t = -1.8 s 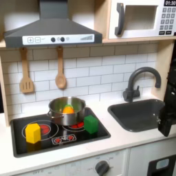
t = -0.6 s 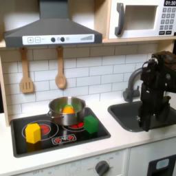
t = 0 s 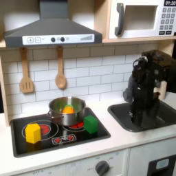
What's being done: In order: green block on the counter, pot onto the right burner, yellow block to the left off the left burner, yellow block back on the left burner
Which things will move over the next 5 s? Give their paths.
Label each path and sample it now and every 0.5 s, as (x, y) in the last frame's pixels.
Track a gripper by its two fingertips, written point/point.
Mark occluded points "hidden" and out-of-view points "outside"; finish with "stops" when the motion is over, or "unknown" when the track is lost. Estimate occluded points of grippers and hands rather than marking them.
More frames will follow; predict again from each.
gripper: (135, 124)/(147, 117) (129, 119)/(140, 112) (117, 117)/(128, 110) (105, 117)/(115, 111) (98, 117)/(108, 111) (93, 119)/(103, 112) (89, 121)/(99, 114) (87, 121)/(97, 115) (85, 126)/(95, 120) (83, 128)/(93, 122) (84, 128)/(91, 124)

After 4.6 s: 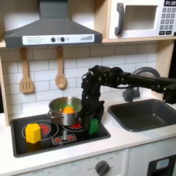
green block: (91, 124) (90, 125) (92, 123) (94, 122) (101, 120) (108, 119) (109, 120) stops
gripper: (83, 128)/(93, 122) (85, 128)/(90, 125) (85, 128)/(90, 125) (90, 124)/(95, 120) (97, 121)/(103, 118) (103, 120)/(109, 117) (105, 122)/(111, 120) (103, 124)/(111, 121) (101, 125)/(113, 121) (103, 119)/(115, 114) (104, 114)/(116, 109)

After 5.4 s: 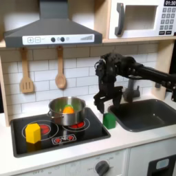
toy carrot: (68, 111) (68, 111) (68, 111) (68, 111) (68, 111) (68, 111) (68, 111) (68, 111) (68, 111) (68, 112) (66, 114)
gripper: (99, 112)/(111, 107) (91, 110)/(101, 104) (91, 106)/(99, 99) (83, 110)/(92, 102) (76, 108)/(85, 100) (74, 104)/(83, 96) (70, 105)/(79, 97) (64, 108)/(74, 101) (61, 111)/(71, 104) (60, 117)/(70, 111) (64, 124)/(73, 117)

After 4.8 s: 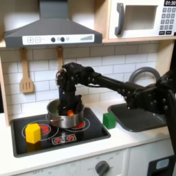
steel pot: (65, 113) (67, 113) (69, 114) (70, 114) (72, 115) (74, 115) (75, 116) stops
toy carrot: (67, 113) (66, 114) (69, 115) (70, 114) (71, 115) (73, 115) stops
gripper: (63, 122)/(72, 115) (66, 124)/(76, 117) (69, 122)/(79, 115) (71, 118)/(80, 112) (72, 118)/(82, 111) (75, 119)/(85, 112) (77, 116)/(87, 109) (74, 111)/(84, 103) (75, 102)/(85, 95) (69, 109)/(77, 100) (62, 114)/(70, 105)

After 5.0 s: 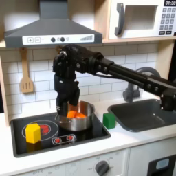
gripper: (62, 114)/(70, 105) (56, 119)/(64, 109) (49, 122)/(57, 111) (41, 123)/(49, 113) (35, 126)/(43, 116) (28, 132)/(36, 122) (26, 136)/(33, 126) (27, 136)/(34, 126) (30, 137)/(37, 128) (30, 138)/(37, 129) (28, 142)/(36, 132)

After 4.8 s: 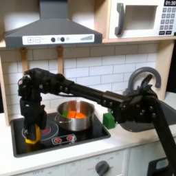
yellow block: (32, 134) (30, 135) (29, 135) (27, 135) (24, 135) stops
gripper: (30, 139)/(37, 129) (28, 142)/(35, 132) (29, 141)/(33, 135) (29, 141)/(33, 136) (41, 137)/(42, 136) (42, 138)/(49, 130) (43, 132)/(50, 123) (40, 121)/(48, 111) (33, 118)/(41, 108) (28, 123)/(35, 113) (22, 128)/(30, 118)

